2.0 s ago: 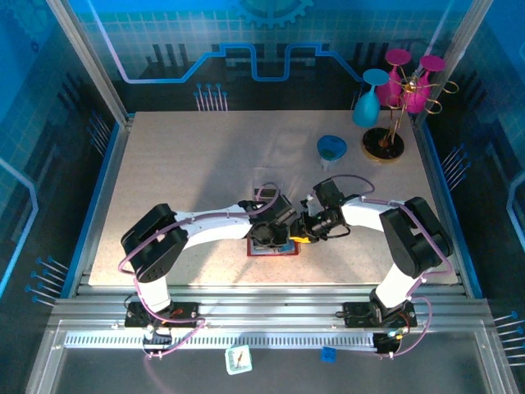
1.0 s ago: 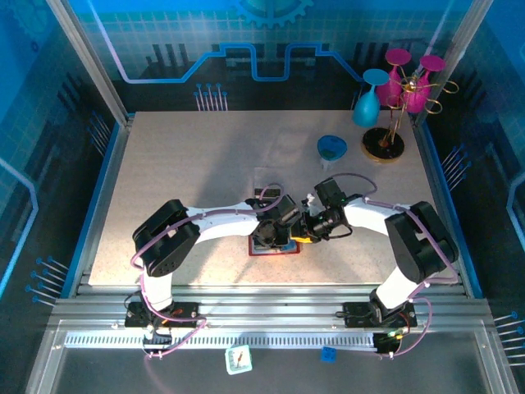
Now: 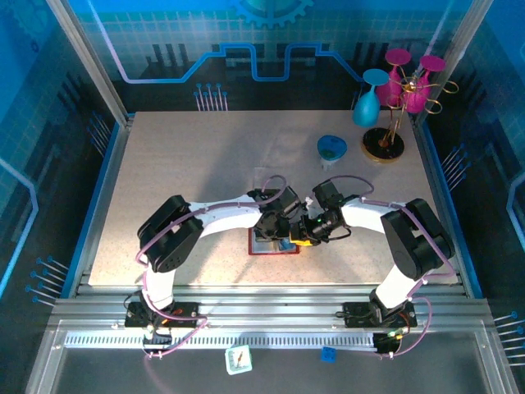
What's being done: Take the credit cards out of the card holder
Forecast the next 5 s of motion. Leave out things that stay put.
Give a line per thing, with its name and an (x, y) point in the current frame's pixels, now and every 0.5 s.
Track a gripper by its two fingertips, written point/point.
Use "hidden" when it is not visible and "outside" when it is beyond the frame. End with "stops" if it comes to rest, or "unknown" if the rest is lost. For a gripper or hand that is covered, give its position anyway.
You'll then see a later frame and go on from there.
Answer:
blue credit card: (286, 238) (286, 238) (286, 238) (286, 236) (285, 224) (285, 199) (278, 183) (272, 179) (268, 182) stops
robot's left gripper: (276, 238)/(276, 238) (276, 239)/(276, 239) (276, 239)/(276, 239) (276, 237)/(276, 237) (252, 217)/(258, 216) (228, 222)/(235, 220) (225, 230)/(233, 227) (225, 232)/(233, 229) stops
robot's right gripper: (291, 241)/(296, 243) (291, 241)/(296, 242) (290, 241)/(294, 243) (291, 239)/(292, 239) (291, 227)/(291, 227) (292, 202)/(292, 202) (286, 183)/(286, 183) (278, 176)/(278, 176) (276, 183)/(276, 183) (273, 187)/(273, 183) (273, 178)/(274, 172)

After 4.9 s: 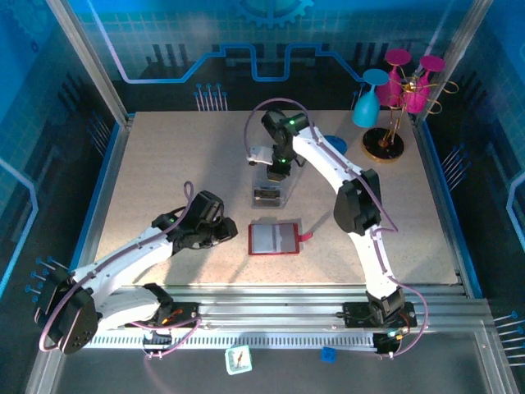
robot's left gripper: (224, 235)/(233, 231) (228, 236)/(237, 233) (228, 236)/(237, 233) (228, 236)/(237, 233) (228, 236)/(237, 233) (228, 236)/(237, 232) (236, 235)/(244, 232) (249, 238)/(254, 236) (250, 240)/(251, 239) stops
robot's right gripper: (272, 179)/(273, 173) (271, 189)/(273, 179) (269, 189)/(272, 177) (269, 182)/(272, 170) (268, 174)/(272, 162) (268, 178)/(273, 166) (274, 195)/(282, 187) (278, 217)/(286, 216) (266, 231)/(274, 231) (260, 240)/(269, 241) (259, 240)/(267, 241)

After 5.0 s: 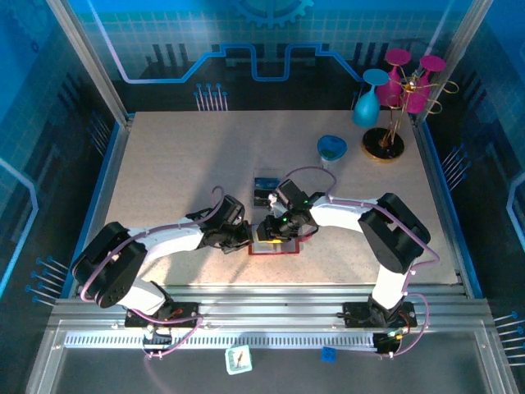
robot's left gripper: (250, 242)/(251, 242) (250, 242)/(251, 242) (250, 243)/(250, 243) (251, 242)/(251, 242) (253, 239)/(254, 239) (256, 239)/(261, 236) (259, 238)/(265, 235) (261, 238)/(265, 236) (264, 234)/(269, 230) (275, 228)/(281, 225) (285, 233)/(294, 229)
robot's right gripper: (259, 240)/(267, 241) (259, 240)/(267, 241) (261, 240)/(269, 241) (265, 240)/(274, 241) (268, 240)/(276, 241) (269, 240)/(277, 242) (270, 238)/(277, 241) (269, 238)/(276, 240) (277, 225)/(285, 228) (298, 215)/(305, 219) (305, 218)/(312, 222)

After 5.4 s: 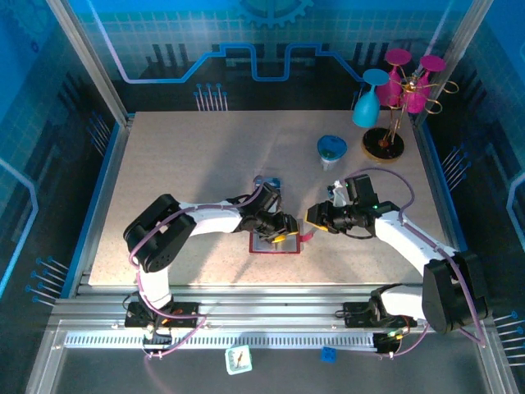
robot's left gripper: (285, 237)/(296, 232) (285, 237)/(296, 232) (277, 231)/(288, 226) (262, 234)/(271, 229) (260, 235)/(266, 232) (261, 235)/(265, 232) (262, 235)/(264, 234) (260, 237)/(260, 237) (258, 238)/(258, 238) (258, 238)/(259, 238) (259, 234)/(260, 234)
robot's right gripper: (306, 219)/(313, 223) (305, 219)/(313, 223) (295, 224)/(303, 228) (282, 228)/(289, 231) (274, 230)/(281, 233) (270, 233)/(277, 236) (270, 233)/(277, 236) (268, 234)/(274, 236) (268, 236)/(274, 238) (270, 235)/(277, 236) (271, 233)/(277, 235)

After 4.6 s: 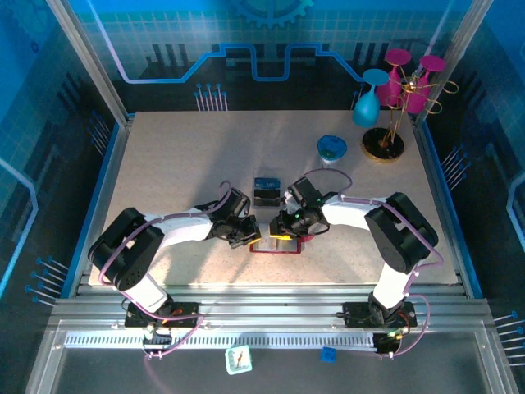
pale pink credit card: (265, 237) (266, 237) (266, 237) (267, 237) (267, 237) (267, 237) (271, 235) (281, 234) stops
robot's right gripper: (271, 235)/(277, 236) (271, 233)/(277, 234) (272, 232)/(277, 234) (274, 236)/(278, 238) (274, 238)/(277, 238) (275, 237)/(276, 237) (280, 234)/(280, 234) (291, 234)/(291, 234) (293, 231)/(293, 231) (288, 232)/(289, 232) (287, 232)/(287, 232)

